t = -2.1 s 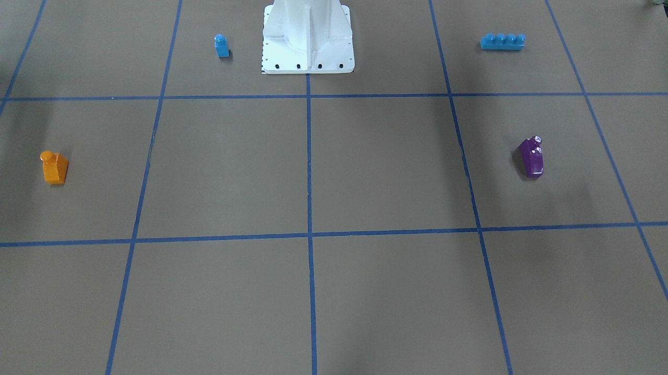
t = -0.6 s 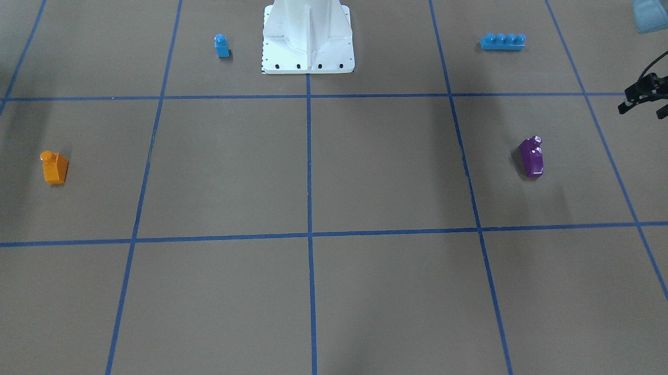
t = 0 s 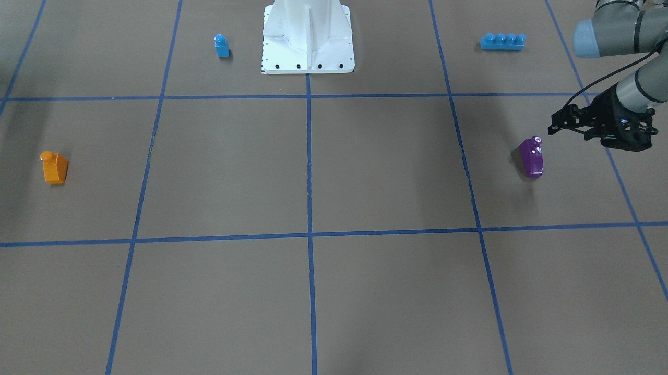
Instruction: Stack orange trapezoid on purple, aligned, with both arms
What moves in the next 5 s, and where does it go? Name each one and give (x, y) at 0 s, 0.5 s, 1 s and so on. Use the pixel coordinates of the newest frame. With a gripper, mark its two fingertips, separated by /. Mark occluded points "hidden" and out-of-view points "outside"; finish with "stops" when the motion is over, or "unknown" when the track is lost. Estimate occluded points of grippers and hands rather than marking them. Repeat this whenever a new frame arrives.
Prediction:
purple trapezoid block: (531, 157) (531, 157) (529, 156) (525, 155) (469, 147) (390, 141) (330, 154) (303, 161) (303, 164) stops
robot's left gripper: (583, 137)/(550, 132) (554, 152)/(522, 148) (546, 150)/(517, 148) (532, 147)/(520, 147) (490, 138)/(477, 137) (385, 125)/(372, 124) (320, 141)/(306, 140) (308, 150)/(295, 149) (311, 153)/(298, 152) stops

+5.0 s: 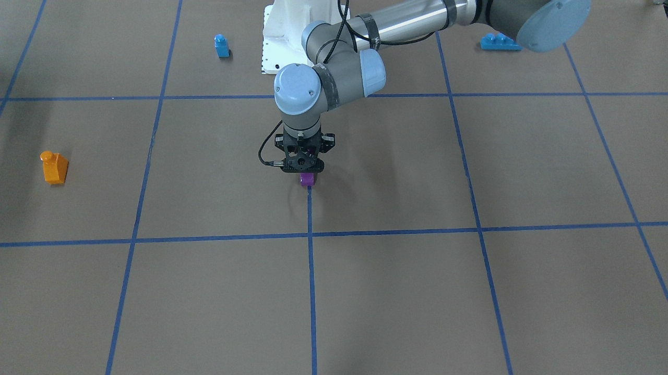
orange trapezoid block: (54, 168) (54, 168) (54, 168) (54, 168) (54, 168) (54, 168) (54, 168) (56, 167) (58, 166) (62, 166) (125, 163)
robot's left gripper: (314, 155)/(301, 155) (314, 156)/(302, 156) (317, 156)/(299, 156) (324, 154)/(288, 154) (330, 140)/(291, 140) (343, 132)/(304, 131) (356, 131)/(317, 131) (357, 132)/(318, 132) (356, 131)/(318, 132) (359, 128)/(320, 128) (410, 118)/(373, 118)
robot's right gripper: outside outside outside outside outside (41, 163)/(2, 168) (61, 160)/(23, 165) (69, 161)/(32, 166) (65, 164)/(47, 167) (75, 162)/(61, 164) (134, 160)/(119, 162)

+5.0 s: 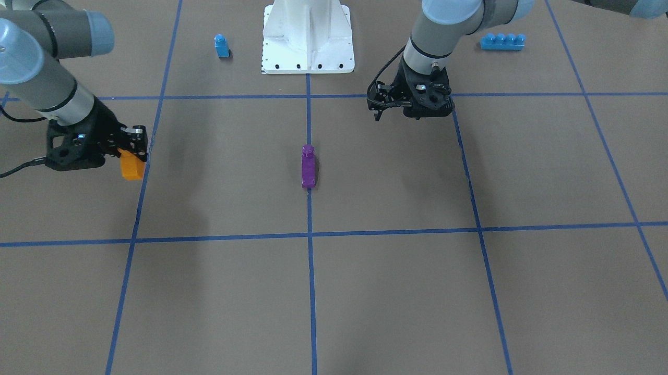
orange trapezoid block: (130, 162) (241, 137) (273, 138) (294, 142) (307, 145) stops
robot's left gripper: (414, 118)/(377, 118) (439, 117)/(403, 121) (452, 118)/(415, 119) stops
robot's right gripper: (143, 159)/(128, 161) (254, 136)/(240, 136) (310, 135)/(296, 135) (315, 141)/(302, 141) (314, 145)/(300, 144) (313, 146)/(300, 146) stops

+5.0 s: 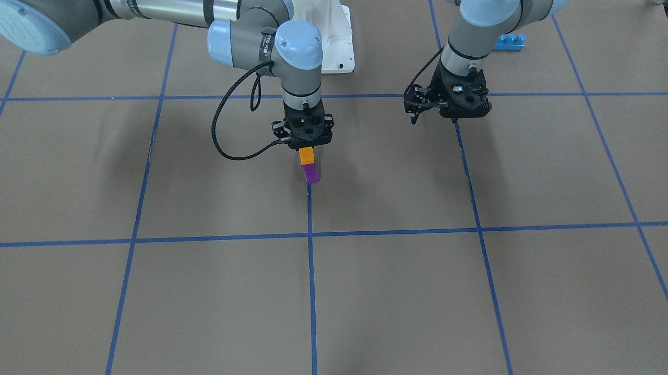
robot's left gripper: (451, 121)/(414, 121) (450, 120)/(412, 121) (449, 120)/(412, 121) (449, 120)/(412, 121) (449, 120)/(411, 121) (460, 125)/(422, 123) (540, 140)/(498, 132) outside/(640, 143) outside outside outside
robot's right gripper: (310, 147)/(297, 149) (310, 146)/(298, 149) (310, 146)/(298, 149) (314, 145)/(298, 149) (322, 135)/(287, 143) (252, 130)/(208, 132) (91, 153)/(39, 156) outside outside outside outside

